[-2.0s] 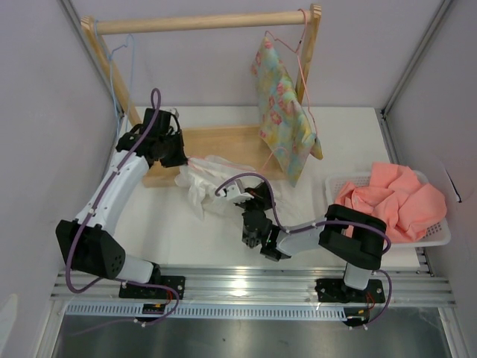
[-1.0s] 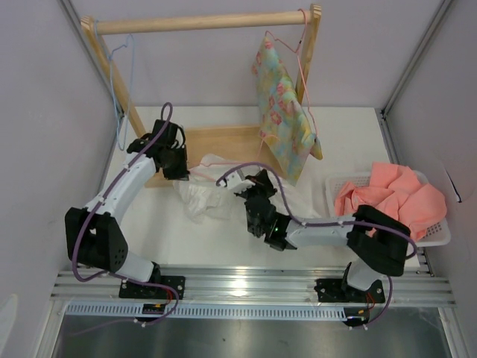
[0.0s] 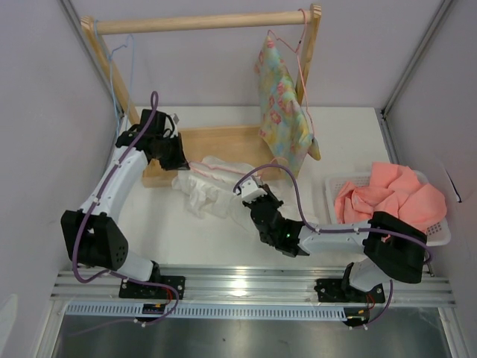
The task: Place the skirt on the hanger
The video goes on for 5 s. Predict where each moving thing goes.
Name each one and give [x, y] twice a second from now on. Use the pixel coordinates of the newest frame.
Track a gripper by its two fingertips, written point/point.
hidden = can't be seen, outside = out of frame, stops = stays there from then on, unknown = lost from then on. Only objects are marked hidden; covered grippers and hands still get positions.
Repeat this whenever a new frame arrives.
white skirt: [234, 197] [237, 197] [239, 196] [243, 189] [254, 190] [257, 193] [258, 194] [261, 196] [260, 197] [238, 196] [221, 202]
pink wire hanger: [244, 181] [249, 183] [249, 175] [248, 162] [249, 157] [250, 158] [251, 159] [252, 160] [249, 163] [242, 163] [235, 166]
robot's left gripper: [188, 168]/[188, 168] [193, 156]/[193, 156] [218, 177]/[218, 177] [212, 136]/[223, 137] [194, 124]/[210, 133] [231, 134]/[240, 146] [243, 142]/[250, 156] [244, 147]/[248, 154] [248, 159]/[248, 159] [239, 161]/[239, 161] [228, 163]/[228, 163]
robot's right gripper: [266, 184]/[266, 184] [265, 187]/[265, 187] [256, 176]/[256, 176] [249, 158]/[249, 158] [254, 154]/[254, 154] [255, 158]/[256, 158] [256, 159]/[256, 159] [258, 157]/[258, 157] [261, 151]/[262, 151] [265, 145]/[265, 145] [265, 142]/[270, 141]

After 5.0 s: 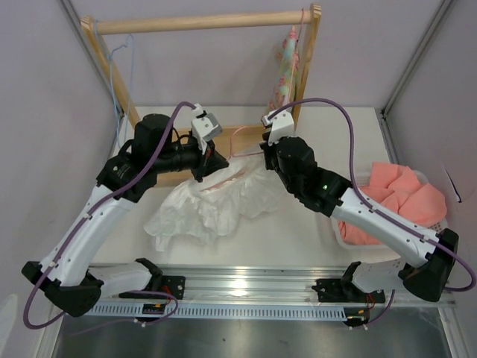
white skirt: [221, 201] [216, 208] [212, 209] [207, 211] [194, 203] [183, 202] [188, 182] [215, 134] [239, 104] [256, 102] [261, 105]
pink wire hanger: [236, 165] [227, 174] [224, 177] [220, 179] [206, 166] [190, 159] [187, 134] [211, 89] [238, 60] [263, 60] [270, 62]
floral skirt: [285, 104] [284, 104] [283, 103] [282, 103] [282, 101] [281, 102] [282, 105] [282, 110] stops
robot's left gripper: [229, 164]/[229, 164] [218, 176]/[218, 176] [215, 184]/[215, 184] [210, 181]/[210, 181] [198, 161]/[198, 161] [179, 164]/[179, 164] [166, 133]/[166, 133] [190, 92]/[190, 92] [238, 54]/[238, 54] [261, 56]/[261, 56] [268, 59]/[273, 60]
robot's right gripper: [267, 142]/[268, 141] [261, 145]/[285, 139] [260, 151]/[290, 143] [255, 169]/[282, 159] [261, 179]/[286, 167] [255, 158]/[283, 151] [253, 151]/[282, 146] [269, 151]/[299, 148] [286, 154]/[316, 152] [292, 156]/[324, 153] [296, 157]/[328, 154]

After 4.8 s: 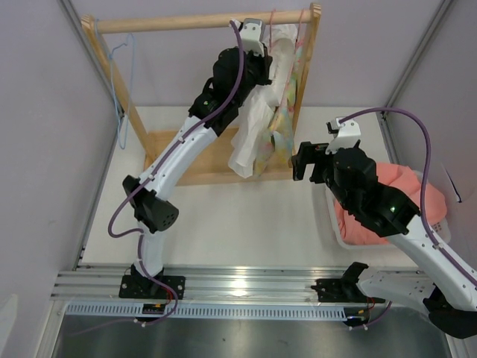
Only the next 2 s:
white skirt: [263, 101] [259, 109] [258, 112] [262, 110] [261, 110]
floral skirt: [281, 114] [283, 114] [289, 110] stops
robot's left gripper: [271, 58]/[271, 58] [249, 67]/[267, 70] [200, 70]/[227, 76] [178, 137]/[198, 143] [192, 161]/[211, 167]
robot's right gripper: [293, 157]/[325, 154] [300, 157]/[332, 155] [321, 148]/[351, 155] [353, 193]/[376, 208] [348, 186]/[370, 202]

